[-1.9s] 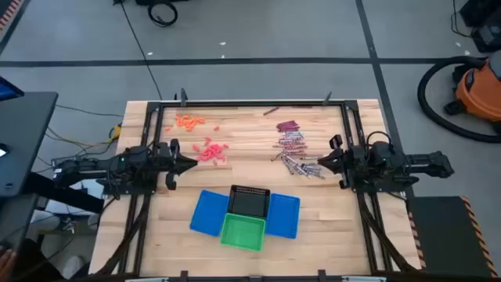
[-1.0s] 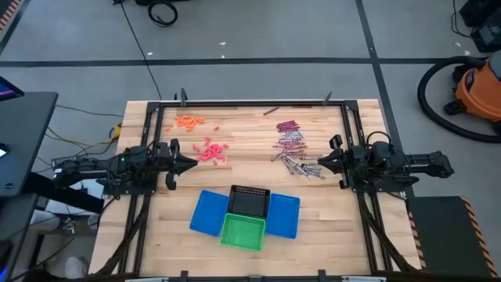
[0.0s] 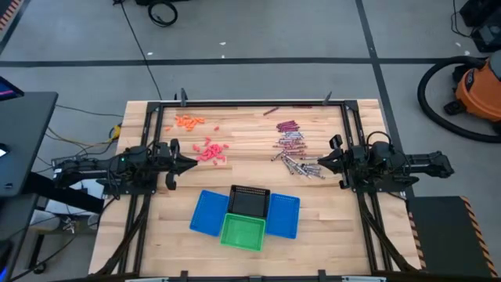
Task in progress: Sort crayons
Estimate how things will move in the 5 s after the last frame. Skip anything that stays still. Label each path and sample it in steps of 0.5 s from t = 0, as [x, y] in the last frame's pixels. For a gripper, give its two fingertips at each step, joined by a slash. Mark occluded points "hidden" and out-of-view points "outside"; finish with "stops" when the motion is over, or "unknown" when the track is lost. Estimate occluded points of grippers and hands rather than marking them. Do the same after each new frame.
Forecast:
robot's left gripper: [197, 162]/[197, 164] [197, 162]/[197, 165] [193, 147]/[193, 149] [193, 147]/[193, 149] [193, 139]/[194, 141] [197, 140]/[198, 142] [201, 128]/[204, 135] [204, 126]/[208, 133] [210, 124]/[214, 130] stops
robot's right gripper: [317, 162]/[317, 160] [317, 162]/[317, 160] [333, 138]/[333, 136] [329, 129]/[329, 127] [315, 126]/[315, 126] [289, 131]/[289, 130] [286, 139]/[288, 136] [303, 161]/[305, 156] [314, 172]/[317, 167] [319, 175]/[321, 171] [321, 181]/[322, 178]

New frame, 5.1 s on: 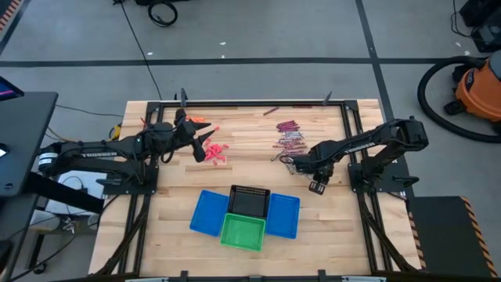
robot's left gripper: [211, 124]/[214, 131] [211, 124]/[214, 131] [211, 125]/[214, 131] [211, 125]/[214, 131] [211, 125]/[214, 132] [210, 125]/[214, 132] [210, 127]/[213, 134] [204, 125]/[207, 132] [204, 136]/[207, 143] stops
robot's right gripper: [322, 181]/[324, 178] [322, 177]/[323, 174] [320, 177]/[321, 174] [321, 177]/[321, 176] [317, 175]/[318, 175] [300, 173]/[300, 173] [281, 179]/[281, 178] [255, 186]/[255, 185] [238, 191]/[238, 191] [230, 197]/[230, 196] [248, 197]/[248, 196]

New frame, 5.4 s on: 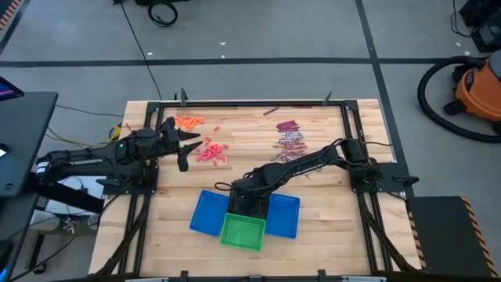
robot's right gripper: [256, 198]/[256, 198] [258, 201]/[258, 199] [256, 200]/[257, 194] [255, 189]/[256, 183] [267, 173]/[268, 167] [292, 168]/[294, 163] [308, 161]/[309, 156] [308, 156]/[309, 152] [311, 157]/[312, 153] [314, 160]/[315, 156] [315, 160]/[316, 157]

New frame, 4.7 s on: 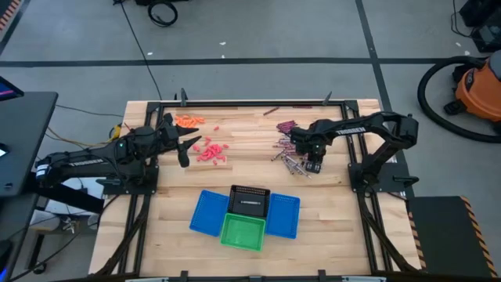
grey crayon: [277, 156] [277, 156] [272, 150] [276, 146] [269, 156] [258, 176] [251, 198] [250, 201] [250, 198] [250, 201] [249, 203]
grey crayon: [282, 146] [282, 146] [279, 146] [274, 148] hidden hidden [272, 149] [272, 149] hidden [272, 149] [272, 149]
robot's left gripper: [199, 129]/[202, 136] [199, 129]/[202, 136] [199, 129]/[202, 136] [199, 129]/[202, 136] [199, 129]/[202, 136] [199, 130]/[202, 136] [199, 129]/[202, 136] [199, 130]/[202, 136] [196, 125]/[199, 133] [200, 113]/[204, 120] [202, 99]/[207, 105]
robot's right gripper: [315, 160]/[316, 157] [316, 162]/[317, 159] [310, 155]/[310, 154] [305, 151]/[305, 151] [290, 156]/[290, 155] [258, 185]/[258, 184] [256, 201]/[256, 200] [257, 203]/[257, 200] [254, 171]/[254, 167] [272, 154]/[272, 150] [272, 146]/[273, 142]

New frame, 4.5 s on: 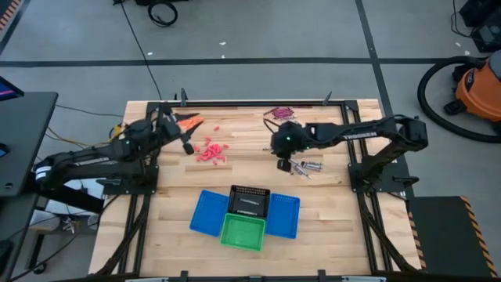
robot's left gripper: [200, 113]/[204, 120] [202, 99]/[207, 105] [199, 96]/[205, 102] [205, 106]/[209, 112] [209, 116]/[213, 121] [211, 131]/[213, 137] stops
robot's right gripper: [272, 154]/[272, 150] [272, 146]/[273, 142] [271, 137]/[271, 133] [278, 135]/[280, 132] [293, 142]/[295, 140] [298, 146]/[300, 143] [297, 152]/[299, 148] [271, 146]/[272, 141] [267, 149]/[266, 144] [265, 153]/[265, 148] [266, 152]/[266, 151]

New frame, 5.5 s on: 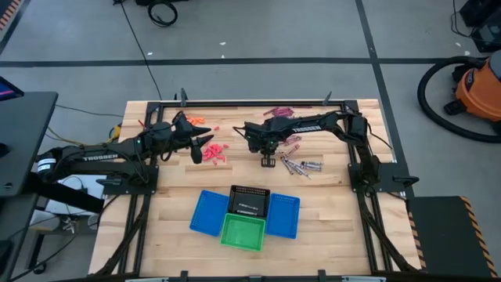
robot's right gripper: [265, 152]/[265, 152] [252, 157]/[252, 157] [241, 186]/[241, 186] [242, 192]/[242, 192] [240, 195]/[241, 191] [260, 174]/[261, 170] [292, 168]/[294, 164] [311, 165]/[313, 161] [314, 162]/[315, 159] [317, 166]/[319, 163] [317, 166]/[317, 165]

